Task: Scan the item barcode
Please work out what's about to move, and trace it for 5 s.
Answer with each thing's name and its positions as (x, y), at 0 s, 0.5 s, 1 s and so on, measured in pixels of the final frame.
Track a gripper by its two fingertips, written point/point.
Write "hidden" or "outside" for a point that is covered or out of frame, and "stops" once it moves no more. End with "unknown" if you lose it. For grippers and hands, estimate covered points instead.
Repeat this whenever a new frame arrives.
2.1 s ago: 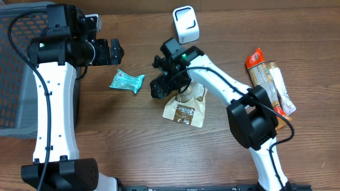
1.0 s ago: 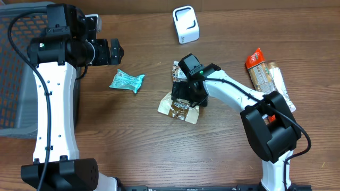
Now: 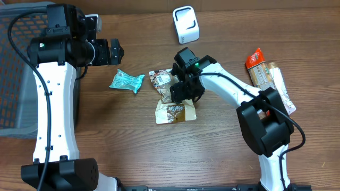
beige and brown snack pouch: (173, 95) (173, 95) (166, 94) (163, 92) (171, 89) (173, 90) (174, 90) (172, 92) (161, 96) (160, 98) (175, 96)
right gripper: (174, 101)/(181, 102) (180, 99)/(206, 99) (174, 101)/(190, 101) (171, 101)/(178, 102) (180, 92)/(184, 94) (184, 87)/(188, 89) (191, 81)/(204, 83) (190, 79)/(207, 81) (175, 86)/(183, 88) (171, 89)/(175, 90) (185, 85)/(189, 87)

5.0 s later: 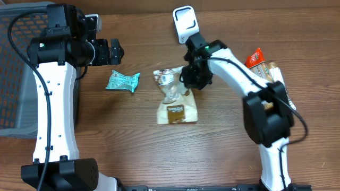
beige and brown snack pouch: (175, 96) (195, 104) (183, 106) (174, 107) (171, 106) (165, 107) (169, 105) (193, 98) (217, 94) (216, 97) (216, 97)
right gripper: (185, 85)/(189, 87) (192, 92)/(197, 93) (185, 95)/(190, 96) (179, 97)/(184, 98) (177, 96)/(181, 97) (172, 95)/(176, 96) (178, 91)/(181, 93) (195, 87)/(199, 88) (200, 88)/(211, 87) (190, 90)/(212, 85) (216, 80)/(237, 81)

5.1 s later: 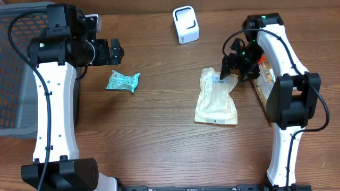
beige and brown snack pouch: (216, 97) (216, 97) (217, 93) (226, 81) (215, 75) (204, 70) (210, 66) (214, 70) (198, 86) (189, 95) (189, 95)
right gripper: (222, 77)/(243, 80) (213, 95)/(235, 98) (217, 92)/(221, 91) (221, 77)/(225, 77) (212, 68)/(216, 70) (202, 59)/(206, 63) (207, 51)/(212, 57) (207, 55)/(210, 68) (186, 77)/(182, 102) (172, 92)/(164, 122) (160, 97)/(171, 103)

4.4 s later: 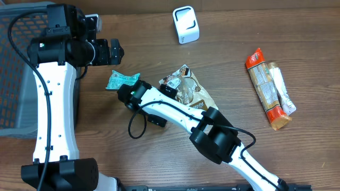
beige and brown snack pouch: (189, 95) (189, 95) (189, 95) (189, 95) (189, 95) (184, 97) (171, 112) (176, 102) (183, 94) (186, 90) (152, 110)
right gripper: (174, 91)/(163, 125) (163, 96)/(170, 107) (158, 96)/(179, 89) (182, 82)/(202, 77) (189, 81)/(203, 78) (173, 82)/(182, 82) (162, 92)/(167, 93) (175, 81)/(181, 83) (186, 76)/(197, 80) (181, 74)/(199, 79) (153, 93)/(158, 93)

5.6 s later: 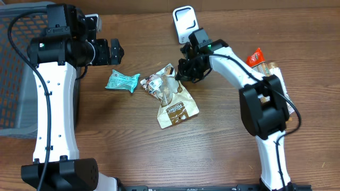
beige and brown snack pouch: (169, 96) (179, 93) (174, 102) (176, 102) (176, 103) (174, 103) (171, 103) (169, 103) (167, 103) (168, 104) (170, 102)
right gripper: (176, 78)/(180, 79) (182, 75)/(186, 76) (178, 88)/(183, 89) (181, 87)/(189, 88) (183, 89)/(199, 91) (171, 90)/(188, 92) (171, 89)/(185, 91) (171, 87)/(182, 90) (167, 89)/(177, 92) (149, 105)/(167, 102) (148, 115)/(169, 109)

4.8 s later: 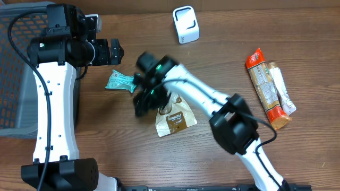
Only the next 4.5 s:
beige and brown snack pouch: (168, 105) (173, 99) (175, 88) (172, 88) (163, 90) (159, 92) (162, 92) (177, 89) (175, 90) (173, 90)
small teal packet: (123, 81) (123, 81) (123, 81) (123, 81) (123, 81) (120, 80) (115, 79) stops
right gripper: (138, 114)/(160, 108) (162, 117)/(182, 112) (198, 80)/(217, 84) (179, 76)/(199, 83) (163, 79)/(181, 85) (161, 82)/(173, 86) (170, 84)/(176, 87) (185, 84)/(191, 87) (182, 78)/(191, 83) (177, 72)/(191, 77)

